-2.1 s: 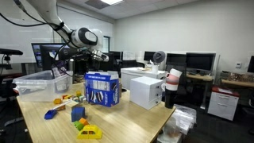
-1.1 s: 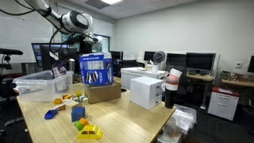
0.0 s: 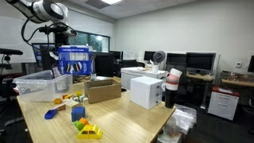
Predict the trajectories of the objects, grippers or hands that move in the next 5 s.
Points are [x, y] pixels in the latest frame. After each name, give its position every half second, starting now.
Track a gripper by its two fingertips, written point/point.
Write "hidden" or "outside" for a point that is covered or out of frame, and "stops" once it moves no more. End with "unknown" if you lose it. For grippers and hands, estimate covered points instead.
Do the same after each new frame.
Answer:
blue Oreo box: [75, 60] [68, 63] [63, 63] [55, 59] [46, 57] [36, 53] [31, 49] [33, 53] [36, 57] [39, 62] [42, 66]
gripper: [63, 63]/[62, 63] [54, 65]/[53, 65] [49, 64]/[48, 64] [40, 59]/[39, 59] [29, 58]/[28, 58] [19, 54]/[18, 54] [13, 50]/[12, 50] [18, 54]/[17, 54] [23, 58]/[22, 58] [32, 62]/[31, 62] [36, 66]/[35, 66]

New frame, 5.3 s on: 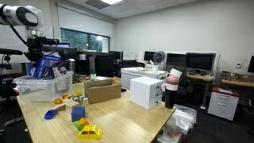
blue Oreo box: [44, 68] [43, 72] [47, 75] [49, 77] [51, 78] [52, 79] [55, 79] [58, 79] [62, 80] [63, 80] [64, 81]
clear plastic bin: [44, 85] [44, 85] [44, 85] [44, 85] [44, 85] [45, 85] [48, 85] [53, 85] [58, 85] [60, 84] [63, 84]
purple snack bag: [61, 76] [61, 76] [61, 76] [61, 76] [62, 76] [62, 76] [65, 75] [69, 75] [72, 75] [75, 75] [77, 75]
small yellow and red toy block: [67, 97] [67, 97] [67, 97] [67, 97] [67, 97] [67, 97] [67, 97] [69, 97] [70, 96] [72, 96] [73, 96]
gripper: [36, 67]/[36, 67] [35, 70]/[35, 70] [42, 74]/[41, 74] [47, 77]/[47, 78] [49, 79]/[48, 79] [50, 81]/[50, 81] [53, 82]/[52, 82] [56, 83]/[56, 84] [60, 85]/[59, 85] [60, 84]/[59, 84] [62, 83]/[57, 82]

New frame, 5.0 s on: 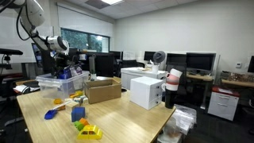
gripper: [62, 83]/[57, 82] [66, 80]/[56, 77] [64, 76]/[52, 72] [65, 72]/[52, 67] [71, 68]/[59, 62] [81, 65]/[69, 61] [90, 64]/[79, 62] [96, 61]/[87, 61] [98, 60]/[91, 61] [97, 62]/[90, 63] [86, 71]/[82, 70]

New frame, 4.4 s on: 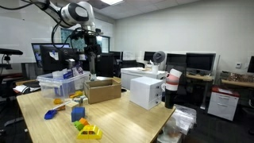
gripper: [98, 61]/[90, 62] [90, 70]/[85, 69] [76, 76]/[75, 76] [66, 81]/[66, 81] [60, 80]/[60, 80] [56, 80]/[56, 79] [53, 80]/[53, 79] [51, 79]/[51, 79] [50, 80]/[49, 79] [66, 73]/[60, 70] [65, 68]/[58, 65]

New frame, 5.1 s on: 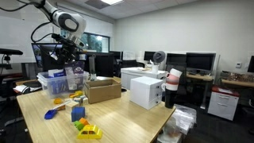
gripper: [64, 67]/[58, 64] [51, 65]/[51, 65] [43, 71]/[42, 71] [47, 75]/[46, 74] [47, 77]/[46, 77] [47, 77]/[46, 77] [50, 76]/[50, 76] [52, 76]/[52, 76] [56, 71]/[56, 71] [64, 64]/[64, 64] [79, 59]/[78, 59]

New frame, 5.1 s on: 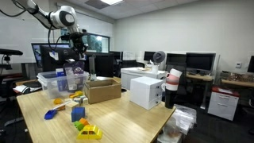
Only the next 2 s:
gripper: [83, 58]/[82, 58] [95, 54]/[94, 55] [94, 56]/[86, 56] [89, 55]/[79, 55] [85, 62]/[74, 61]

